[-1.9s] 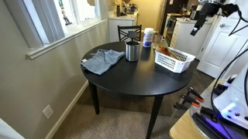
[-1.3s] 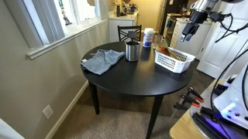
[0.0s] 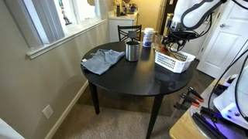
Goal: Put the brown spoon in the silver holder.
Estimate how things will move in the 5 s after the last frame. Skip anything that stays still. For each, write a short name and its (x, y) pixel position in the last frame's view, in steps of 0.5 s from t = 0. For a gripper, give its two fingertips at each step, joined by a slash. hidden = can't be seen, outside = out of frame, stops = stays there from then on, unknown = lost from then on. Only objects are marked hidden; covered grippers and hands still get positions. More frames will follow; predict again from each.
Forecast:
brown wooden spoon: (173, 55) (173, 55) (173, 55) (173, 55) (173, 55) (173, 55) (173, 55) (174, 56) (175, 56) (176, 56) (180, 46)
gripper: (177, 50)/(165, 49) (177, 51)/(166, 48) (176, 52)/(165, 48) (176, 51)/(166, 48) (174, 51)/(165, 47) (174, 52)/(165, 48) (174, 54)/(165, 51) (174, 54)/(167, 52) (171, 53)/(169, 52) (171, 53)/(170, 52) (178, 41)/(176, 40)

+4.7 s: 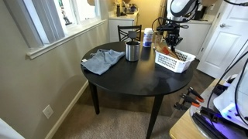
brown wooden spoon: (176, 55) (182, 42) (175, 33) (167, 28) (158, 24) (148, 23) (139, 21) (136, 24) (139, 29) (142, 35) (140, 39)
gripper: (173, 51)/(172, 50) (179, 35)/(178, 35) (174, 25)/(173, 25) (165, 23)/(164, 23) (159, 14)/(158, 14) (151, 14)/(150, 13) (140, 14)/(139, 13) (136, 15)/(135, 14) (140, 25)/(140, 25) (143, 31)/(143, 30) (142, 34)/(142, 33)

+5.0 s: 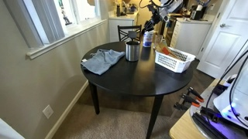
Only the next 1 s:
brown wooden spoon: (140, 39) (133, 47) (132, 47)

